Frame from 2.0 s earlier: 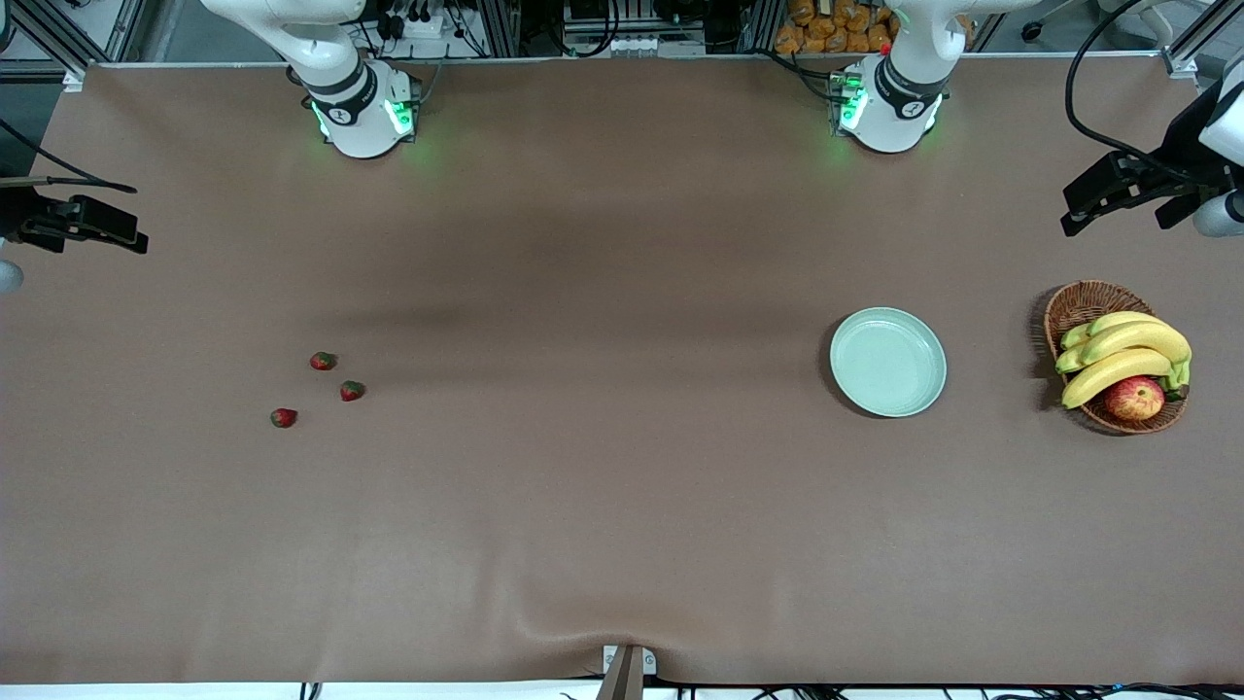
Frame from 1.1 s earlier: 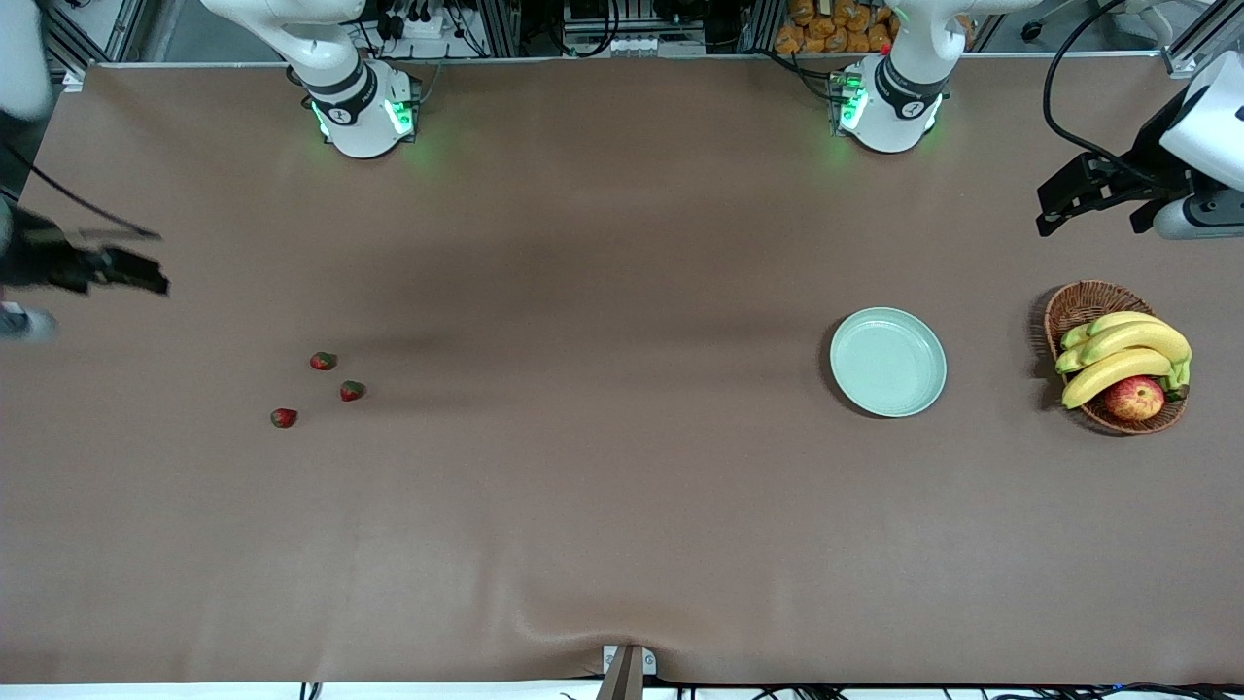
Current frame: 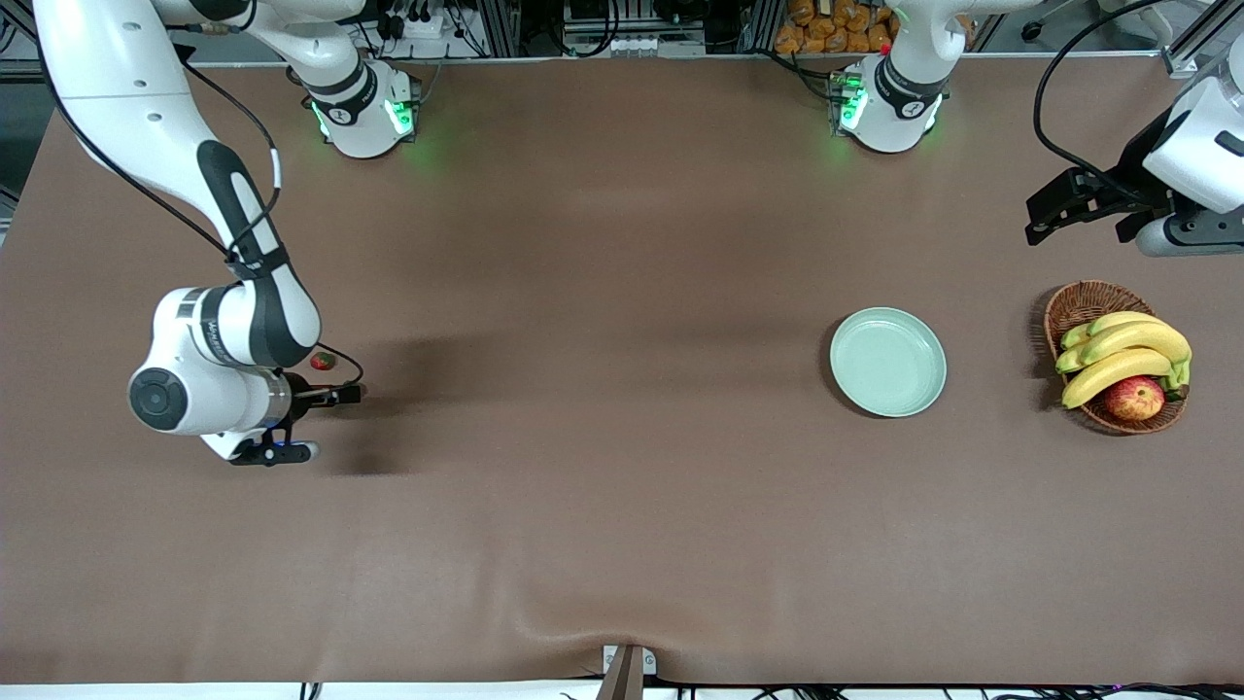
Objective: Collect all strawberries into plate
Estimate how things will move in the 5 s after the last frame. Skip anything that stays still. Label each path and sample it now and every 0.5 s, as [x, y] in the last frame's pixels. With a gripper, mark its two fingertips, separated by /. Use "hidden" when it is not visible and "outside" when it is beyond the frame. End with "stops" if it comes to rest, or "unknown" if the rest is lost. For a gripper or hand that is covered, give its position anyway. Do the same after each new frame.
red strawberry: [352, 391] hidden hidden hidden hidden hidden hidden [667, 325] hidden hidden hidden
robot's left gripper: [1031, 242]/[1114, 238] [1029, 244]/[1111, 240] [1028, 247]/[1110, 243] [1026, 248]/[1108, 244] [1022, 249]/[1103, 245] [997, 249]/[1077, 247] [909, 275]/[984, 278] [790, 315]/[857, 321] [690, 337]/[747, 337] [652, 338]/[700, 334] [658, 338]/[693, 336]
robot's right gripper: [305, 398]/[354, 395] [322, 391]/[368, 388] [341, 394]/[361, 393] [370, 411]/[386, 410] [546, 365]/[561, 365] [638, 317]/[653, 316] [670, 315]/[687, 312] [616, 365]/[658, 365] [450, 395]/[494, 401] [312, 380]/[361, 388] [285, 361]/[331, 374]

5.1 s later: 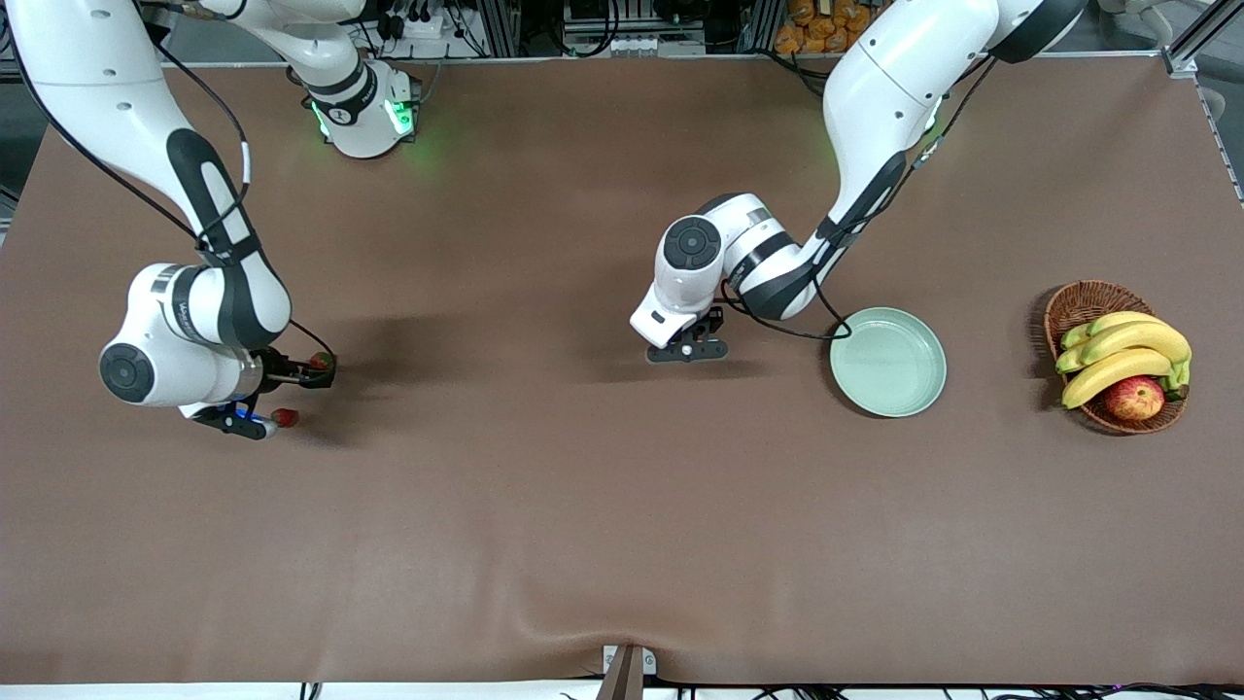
red strawberry: [323, 362] [323, 362] hidden hidden hidden hidden hidden [665, 348] hidden hidden hidden
robot's left gripper: [658, 338]/[692, 336] [654, 333]/[685, 331] [658, 330]/[679, 329] [687, 340]/[705, 339] [827, 364]/[846, 363] [872, 367]/[894, 367] [830, 365]/[885, 367] [713, 334]/[766, 327] [637, 342]/[685, 330] [635, 356]/[674, 349] [642, 360]/[679, 355]
robot's right gripper: [286, 361]/[330, 373] [301, 358]/[335, 368] [311, 365]/[327, 370] [400, 391]/[417, 395] [557, 359]/[572, 363] [643, 342]/[658, 345] [649, 352]/[676, 357] [546, 404]/[581, 422] [353, 419]/[397, 430] [260, 426]/[311, 423] [247, 421]/[295, 417]

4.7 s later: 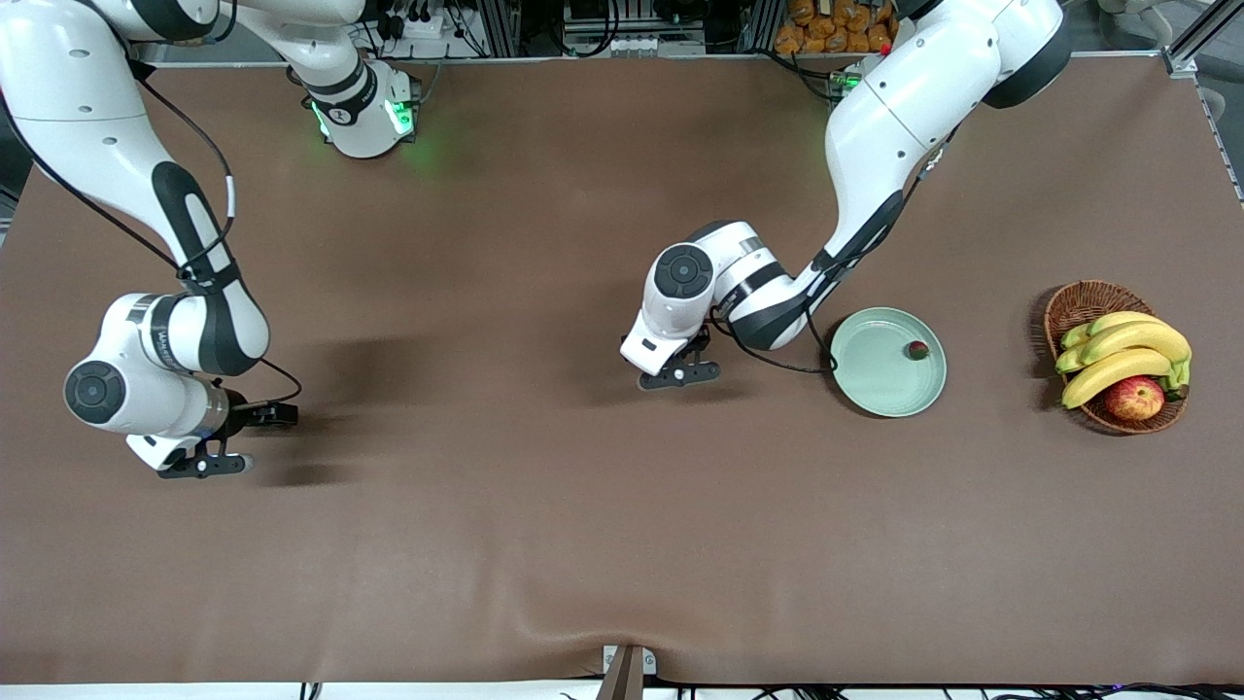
robot's left gripper: [640, 360]/[679, 354] [644, 360]/[677, 355] [649, 368]/[680, 365] [656, 375]/[674, 372] [731, 385]/[751, 381] [849, 378]/[869, 376] [855, 377]/[896, 373] [763, 367]/[816, 358] [687, 373]/[739, 363] [667, 369]/[715, 357] [678, 364]/[721, 356]
robot's right gripper: [241, 424]/[292, 420] [253, 420]/[296, 416] [273, 422]/[290, 419] [367, 424]/[384, 422] [484, 390]/[500, 393] [600, 368]/[614, 372] [658, 358]/[671, 361] [641, 372]/[667, 380] [554, 403]/[587, 422] [360, 400]/[406, 410] [241, 332]/[301, 338]

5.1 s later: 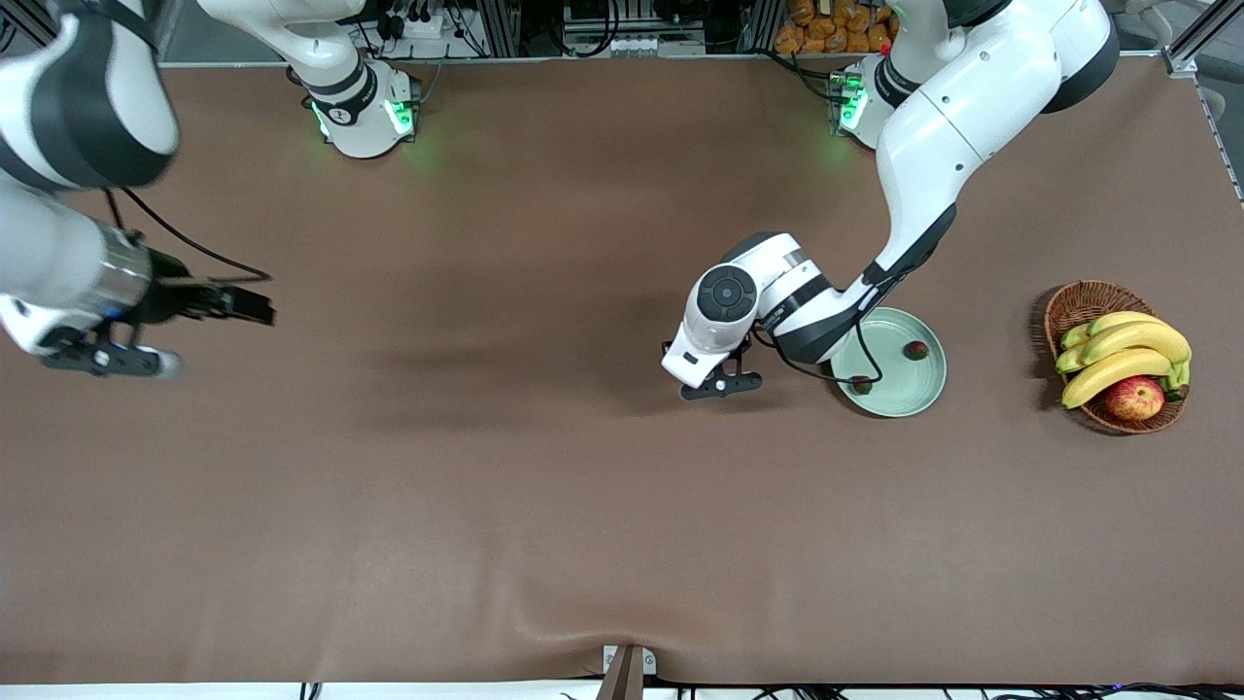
robot's left gripper: [681, 362]/[719, 355] [691, 365]/[721, 361] [698, 369]/[715, 366] [758, 371]/[776, 367] [857, 357]/[876, 354] [884, 356]/[904, 354] [881, 361]/[934, 356] [885, 371]/[949, 365] [931, 361]/[1004, 350] [943, 319]/[1021, 310] [964, 306]/[1043, 297]
robot's right gripper: [206, 313]/[271, 318] [76, 278]/[144, 283] [62, 277]/[131, 279] [42, 272]/[122, 271] [45, 208]/[126, 206] [41, 231]/[124, 229] [73, 240]/[150, 242] [48, 241]/[125, 245] stops

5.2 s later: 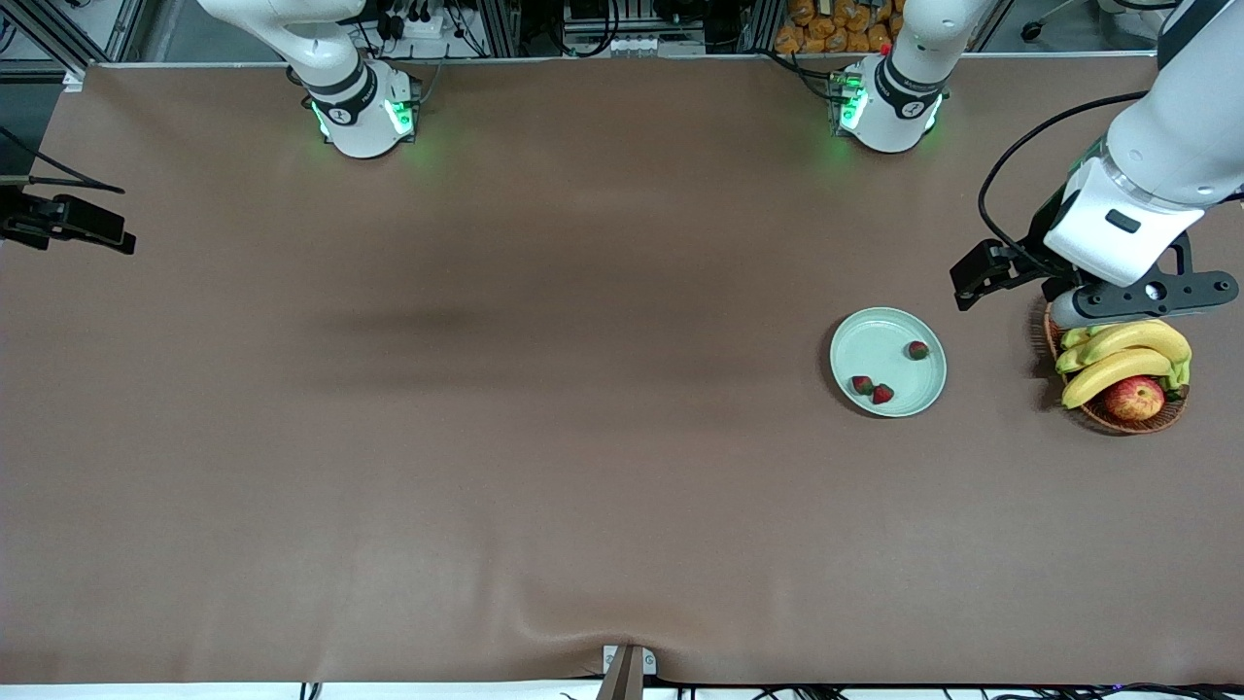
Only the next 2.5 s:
robot's left gripper: [963, 305]/[1042, 296] [964, 304]/[1044, 295] [961, 322]/[1041, 312] [961, 318]/[1044, 306] [1004, 302]/[1088, 289] [1054, 260]/[1137, 242]

